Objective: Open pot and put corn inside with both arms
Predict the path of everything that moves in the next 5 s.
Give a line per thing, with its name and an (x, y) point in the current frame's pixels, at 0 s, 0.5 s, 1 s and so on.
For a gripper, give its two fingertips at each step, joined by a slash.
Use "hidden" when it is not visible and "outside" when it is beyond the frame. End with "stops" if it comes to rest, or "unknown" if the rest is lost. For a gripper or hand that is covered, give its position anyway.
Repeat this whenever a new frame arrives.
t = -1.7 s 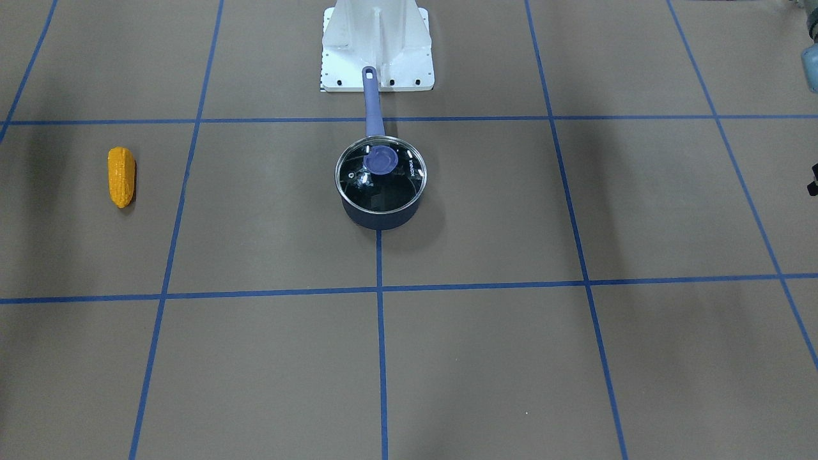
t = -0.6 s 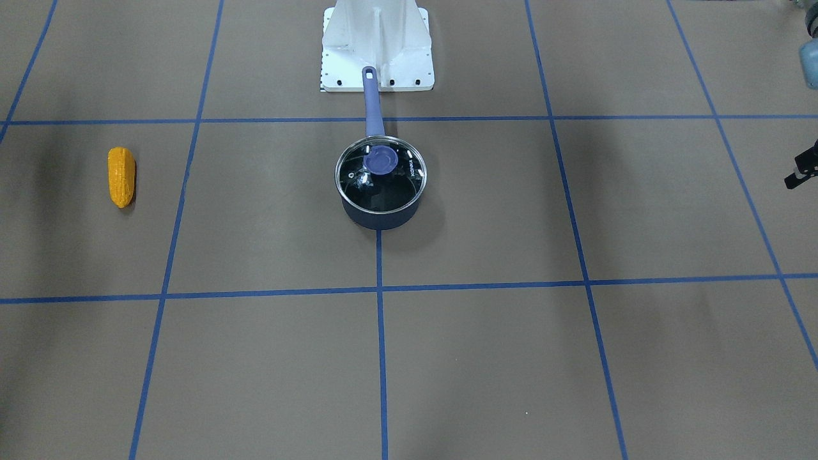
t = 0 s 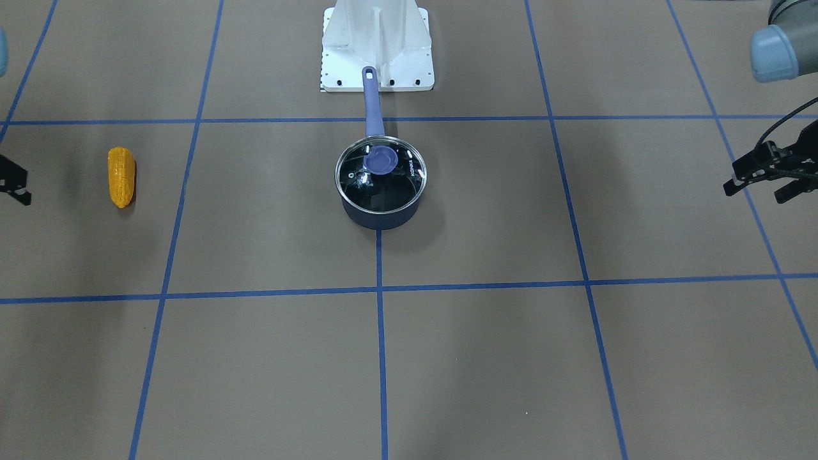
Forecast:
yellow corn cob: (121, 176) (121, 176) (121, 176) (121, 176) (120, 176) (120, 176) (119, 176) (121, 176) (124, 175) (137, 181) (161, 183)
robot's left gripper: (773, 200)/(725, 192) (683, 201)/(630, 199) (580, 192)/(527, 193) (539, 186)/(487, 188) (530, 185)/(478, 186) (529, 184)/(477, 184) (529, 183)/(477, 184) (529, 183)/(477, 184) (528, 183)/(476, 183) (512, 178)/(460, 178) (458, 162)/(408, 160)
robot's right gripper: (29, 200)/outside (116, 173)/(63, 181) (135, 168)/(84, 177) (137, 179)/(89, 190) (137, 180)/(91, 191) (133, 176)/(87, 188) (130, 177)/(97, 186) (133, 177)/(103, 185) (132, 177)/(116, 182) (139, 179)/(122, 185) (172, 181)/(154, 186)

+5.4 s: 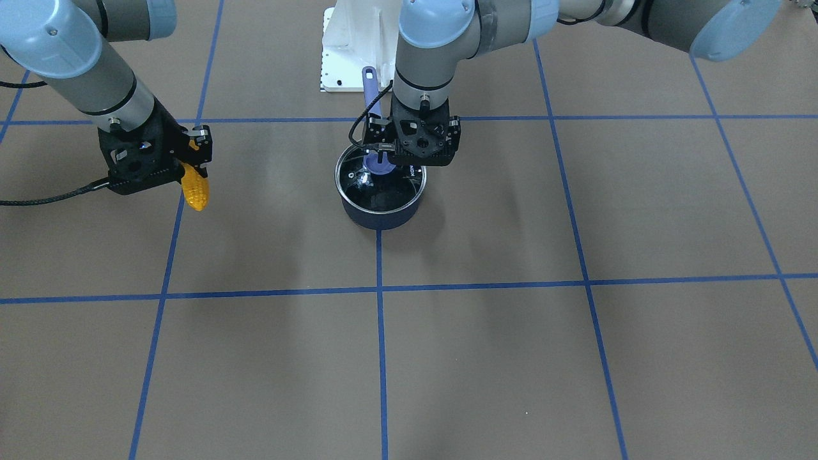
yellow corn cob: (193, 180) (201, 179) (209, 177) (226, 173) (254, 164) (282, 156) (314, 156) (354, 173) (377, 185) (370, 187) (370, 187)
glass lid with blue knob: (381, 174) (381, 174) (381, 174) (389, 174) (406, 176) (423, 177) (444, 180) (473, 186) (517, 192) (580, 197) (621, 211)
robot's left gripper: (432, 161)/(383, 160) (401, 163)/(353, 162) (399, 164)/(352, 164) (400, 164)/(357, 164) (393, 162)/(361, 162) (409, 163)/(374, 162) (475, 168)/(439, 165) (503, 175)/(468, 172) (530, 180)/(496, 176) (608, 189)/(576, 183) (650, 205)/(620, 199)
robot's right gripper: (203, 176)/(184, 182) (220, 173)/(201, 179) (223, 173)/(204, 179) (224, 174)/(205, 179) (226, 173)/(208, 179) (267, 159)/(249, 166) (331, 150)/(313, 157) (380, 162)/(364, 169) (398, 153)/(356, 170) (393, 156)/(347, 174) (378, 166)/(332, 184)

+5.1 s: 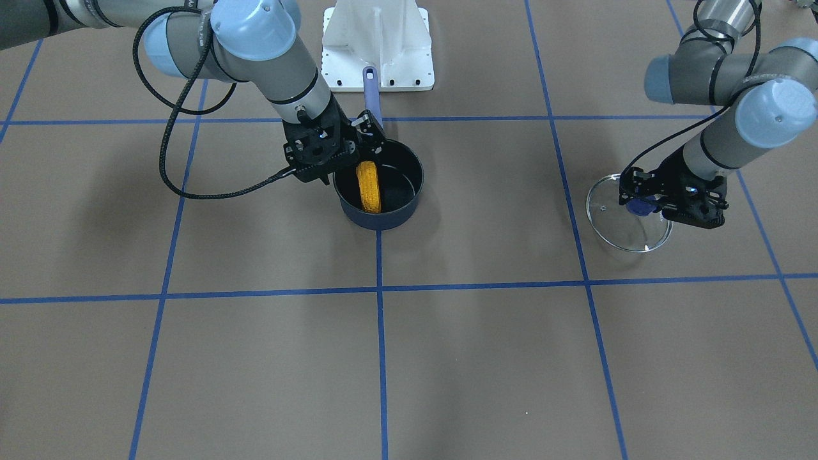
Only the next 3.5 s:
robot's left gripper: (652, 209)/(622, 202) (659, 216)/(621, 206) (724, 213)/(681, 205) (814, 198)/(767, 190) outside/(777, 188) outside/(784, 187) outside/(786, 184) outside/(786, 182)
robot's right gripper: (377, 167)/(330, 185) (375, 169)/(328, 188) (340, 194)/(288, 211) (234, 214)/(173, 224) (85, 218)/(10, 229) outside outside outside

